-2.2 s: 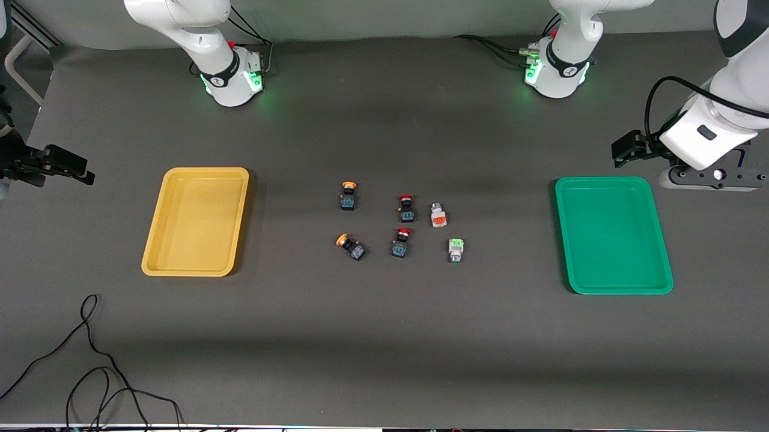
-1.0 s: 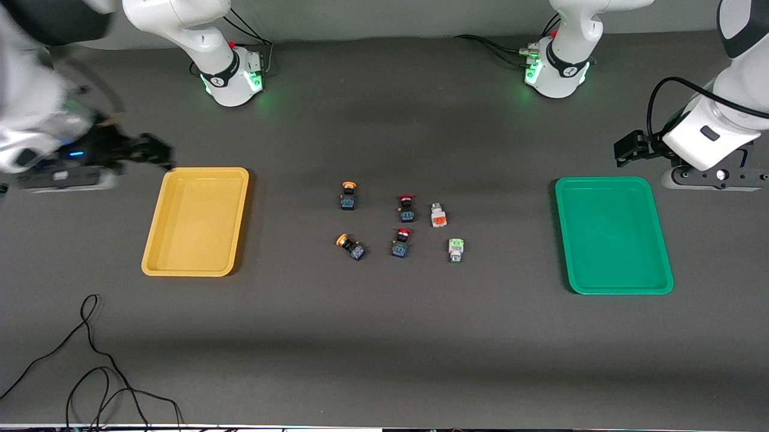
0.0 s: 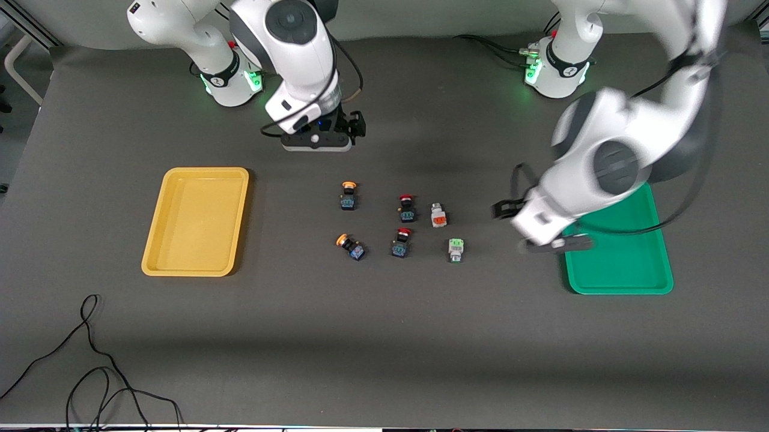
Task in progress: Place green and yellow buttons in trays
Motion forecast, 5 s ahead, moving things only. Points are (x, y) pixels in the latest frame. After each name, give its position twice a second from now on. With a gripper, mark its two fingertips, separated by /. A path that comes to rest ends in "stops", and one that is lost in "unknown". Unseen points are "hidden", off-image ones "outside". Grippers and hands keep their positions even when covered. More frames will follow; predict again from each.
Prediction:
yellow-capped black button: (348, 196) (348, 196) hidden hidden hidden (254, 204) (179, 214) (145, 223) (168, 226) (181, 227) hidden
white and green button: (455, 250) hidden hidden hidden (464, 242) (575, 237) (637, 240) (638, 239) (633, 237) (632, 236) hidden
robot's left gripper: (500, 216)/(538, 214) (454, 243)/(485, 240) (436, 248)/(464, 244) (441, 250)/(465, 247) (465, 244)/(480, 242) (574, 229)/(592, 230) (639, 236)/(654, 239) (627, 232)/(640, 236) (625, 234)/(638, 235) (621, 233)/(650, 236) (608, 230)/(643, 236)
robot's right gripper: (313, 142)/(352, 143) (325, 182)/(358, 182) (333, 202)/(362, 203) (340, 207)/(357, 207) (340, 200)/(354, 200) (298, 196)/(315, 195) (160, 238)/(178, 235) (130, 239)/(144, 236) (171, 235)/(183, 233) (162, 244)/(190, 239) (119, 243)/(155, 235)

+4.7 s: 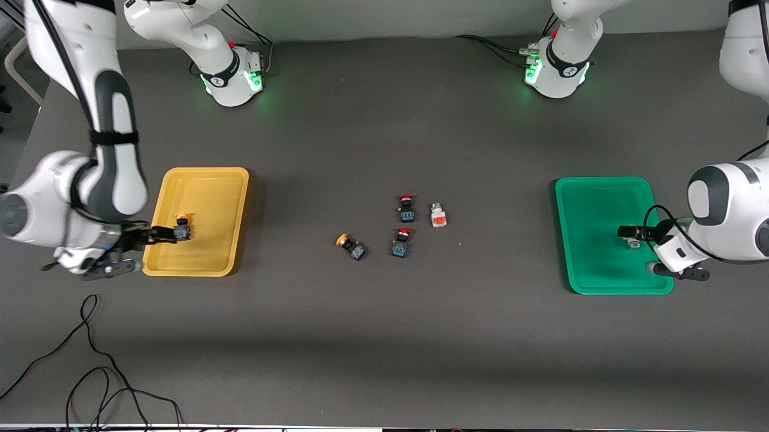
yellow-capped black button: (351, 247) (351, 247) (351, 247) (351, 247) (351, 247) (351, 247) hidden hidden hidden hidden (189, 240)
white button with orange patch: (439, 215) (439, 215) (439, 215) (439, 215) hidden hidden hidden hidden (543, 208) (575, 214) (600, 227)
robot's left gripper: (620, 233)/(652, 237) (579, 227)/(615, 230) (487, 220)/(522, 216) (432, 224)/(463, 218) (429, 219)/(459, 215) (429, 217)/(459, 213) (429, 219)/(457, 215) (442, 222)/(455, 220) (496, 219)/(512, 217) (579, 220)/(596, 222) (596, 232)/(611, 235)
robot's right gripper: (141, 247)/(173, 240) (137, 244)/(176, 237) (260, 233)/(299, 230) (318, 227)/(354, 224) (321, 242)/(353, 228) (335, 255)/(363, 237) (337, 260)/(362, 243) (344, 258)/(355, 250) (334, 244)/(346, 236) (243, 238)/(258, 234) (176, 247)/(190, 245)

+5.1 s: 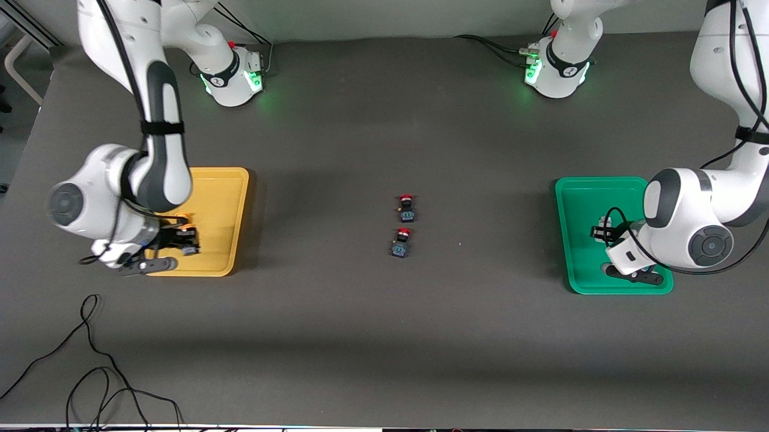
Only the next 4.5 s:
yellow-capped black button: (189, 240) (210, 239) (216, 239) stops
robot's left gripper: (594, 233)/(609, 236) (592, 236)/(606, 238) (591, 237)/(618, 241) (622, 216)/(663, 222) (667, 181)/(724, 186) (673, 174)/(731, 179) (655, 168)/(713, 174) (642, 165)/(697, 170) (635, 169)/(688, 173) (636, 169)/(689, 173)
robot's right gripper: (183, 246)/(196, 244) (203, 243)/(216, 242) (192, 244)/(221, 239) (176, 222)/(213, 216) (135, 206)/(178, 199) (109, 200)/(155, 194) (71, 196)/(117, 189) (60, 195)/(104, 187) (56, 186)/(102, 180) (56, 183)/(103, 178)

